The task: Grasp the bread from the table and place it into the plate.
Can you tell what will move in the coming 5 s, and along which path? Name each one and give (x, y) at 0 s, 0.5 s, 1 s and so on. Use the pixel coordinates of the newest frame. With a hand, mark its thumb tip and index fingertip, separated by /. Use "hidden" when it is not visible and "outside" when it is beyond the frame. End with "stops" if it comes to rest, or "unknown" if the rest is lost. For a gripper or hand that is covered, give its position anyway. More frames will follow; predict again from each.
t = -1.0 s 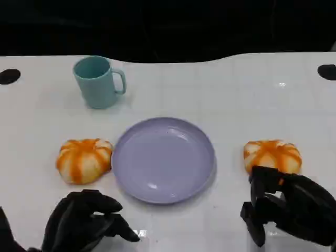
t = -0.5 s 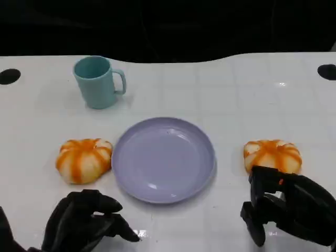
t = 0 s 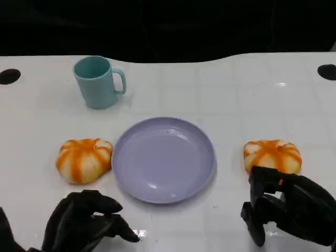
orange-striped bread bun: (272, 163) (272, 163) (272, 163) (272, 163) (272, 163) (272, 163) (272, 163) (272, 162) (271, 162) (265, 151) (265, 147)
right robot hand: (253, 207)/(260, 246) (255, 187)/(254, 221) (263, 185)/(249, 174) (271, 189)/(256, 140) (278, 197)/(253, 138) (279, 195)/(251, 139) (279, 193)/(249, 140) (279, 192)/(250, 141) (278, 191)/(250, 141) (271, 173)/(248, 139) (272, 171)/(252, 142)

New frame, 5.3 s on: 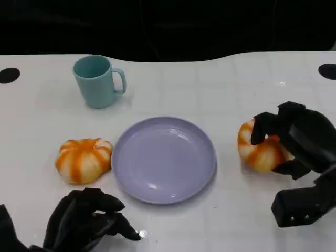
orange-striped bread bun: (266, 145) (233, 130) (200, 137) (192, 144) (188, 144) (184, 148) stops
left robot hand: (117, 217)/(141, 239) (118, 217)/(142, 238) (118, 217)/(142, 238) (119, 216)/(143, 237) (119, 216)/(143, 237) (120, 216)/(144, 236) (121, 215)/(146, 235) (122, 214)/(147, 234) (121, 216)/(146, 237) (120, 219)/(144, 240) (119, 222)/(143, 244)
right robot hand: (272, 170)/(254, 143) (242, 156)/(224, 131) (210, 162)/(192, 138) (204, 167)/(182, 143) (195, 163)/(171, 130) (188, 157)/(166, 110) (205, 165)/(182, 112) (233, 180)/(210, 136) (243, 189)/(229, 170) (248, 197)/(244, 206) (253, 205)/(259, 242)

